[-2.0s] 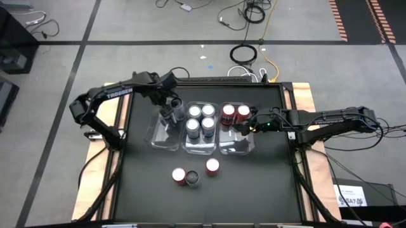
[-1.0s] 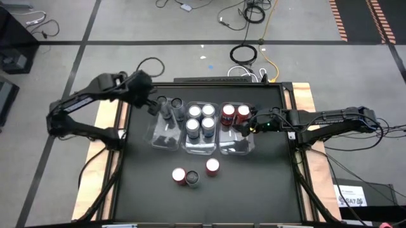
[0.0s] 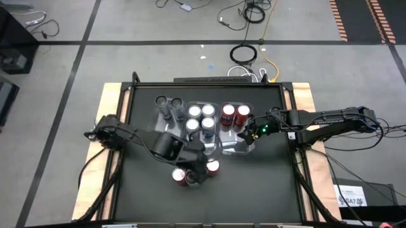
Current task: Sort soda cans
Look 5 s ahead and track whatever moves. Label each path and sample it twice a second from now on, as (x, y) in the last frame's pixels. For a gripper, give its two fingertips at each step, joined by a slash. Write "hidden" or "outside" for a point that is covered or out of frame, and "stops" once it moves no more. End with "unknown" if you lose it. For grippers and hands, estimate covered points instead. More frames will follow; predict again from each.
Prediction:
gray can with black top: (193, 179) (193, 179) hidden hidden (192, 177) (191, 159) (188, 128) (169, 118) (163, 120) stops
robot's left gripper: (193, 159)/(205, 172) (195, 168)/(206, 181) (186, 170)/(196, 184) (186, 171)/(194, 185) (187, 172)/(193, 183) (187, 158)/(192, 169) (177, 122)/(184, 132) (158, 113)/(166, 122) (148, 118)/(158, 122) (150, 116)/(161, 118) (153, 118)/(163, 120)

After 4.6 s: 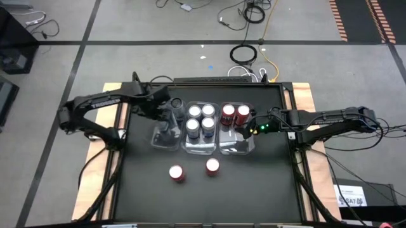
gray can with black top: hidden hidden hidden hidden hidden (269, 120) (269, 120) (269, 120) (269, 119) (270, 118) (237, 108)
robot's left gripper: (152, 117)/(162, 120) (153, 117)/(163, 120) (152, 114)/(166, 118) (156, 114)/(170, 117) (141, 105)/(154, 111) (133, 98)/(146, 107) (126, 111)/(139, 118) (126, 112)/(140, 118) (132, 112)/(145, 117) (134, 112)/(147, 116) (136, 111)/(149, 115)
robot's right gripper: (234, 129)/(243, 125) (234, 130)/(243, 125) (235, 130)/(243, 125) (234, 129)/(242, 124) (240, 115)/(249, 112) (257, 112)/(269, 110) (268, 114)/(282, 114) (271, 114)/(285, 114) (267, 114)/(280, 113) (269, 116)/(278, 114) (264, 82)/(273, 81)

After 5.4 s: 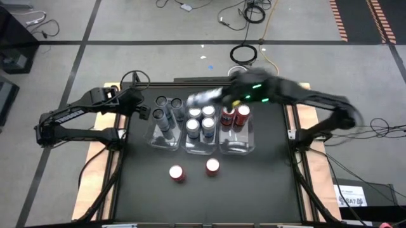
gray can with black top: (203, 99) (184, 110) (174, 119) (172, 123) stops
robot's right gripper: (214, 95)/(219, 90) (181, 113)/(187, 105) (176, 118)/(182, 111) (172, 123)/(179, 115) stops

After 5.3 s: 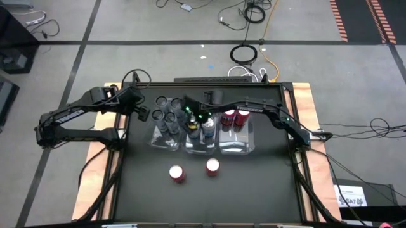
robot's left gripper: (134, 107)/(147, 113) (136, 106)/(147, 114) (154, 104)/(157, 119) (170, 121)/(166, 135) (167, 126)/(167, 140) (163, 123)/(164, 138) (157, 120)/(159, 134) stops
robot's right gripper: (187, 126)/(196, 118) (205, 144)/(218, 136) (207, 157)/(221, 151) (215, 162)/(229, 155) (233, 167)/(247, 159) (235, 173)/(249, 165) (224, 170)/(238, 164) (208, 166)/(222, 162) (206, 166)/(219, 163) (208, 167)/(219, 164) (209, 155)/(221, 152)

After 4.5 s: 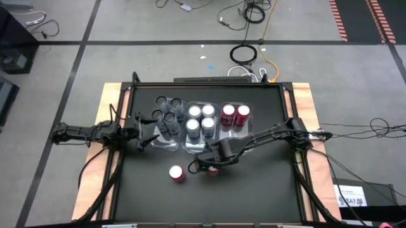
red soda can: (213, 167) hidden hidden (240, 130) stops
robot's right gripper: (208, 167)/(219, 164) (209, 155)/(221, 152) (234, 129)/(247, 127) (236, 128)/(248, 127) (236, 127)/(248, 126) (233, 125)/(247, 124) (227, 118)/(242, 116) (200, 151)/(215, 149) (178, 164)/(192, 162) (170, 173)/(184, 171) (170, 173)/(184, 171)

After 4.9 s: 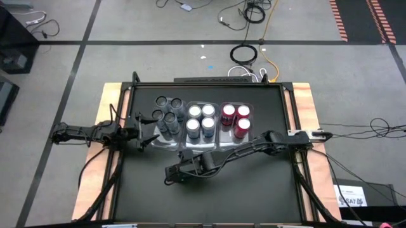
red soda can: hidden (175, 174) (175, 174) (176, 174) (175, 173) (174, 173) (174, 173) (175, 173) (179, 172) (183, 171) (188, 170)
robot's left gripper: (158, 122)/(159, 136) (158, 122)/(159, 136) (158, 122)/(159, 136) (158, 122)/(159, 136) (158, 121)/(159, 136) (158, 125)/(156, 134) (159, 119)/(161, 134) (154, 152)/(154, 169) (160, 169)/(162, 183) (176, 170)/(177, 184) (186, 166)/(187, 181)
robot's right gripper: (170, 174)/(184, 172) (167, 170)/(180, 168) (167, 173)/(181, 170) (166, 172)/(179, 168) (178, 168)/(192, 163) (218, 176)/(232, 168) (235, 189)/(247, 180) (233, 191)/(244, 181) (232, 191)/(243, 181) (233, 194)/(244, 184) (234, 196)/(245, 186)

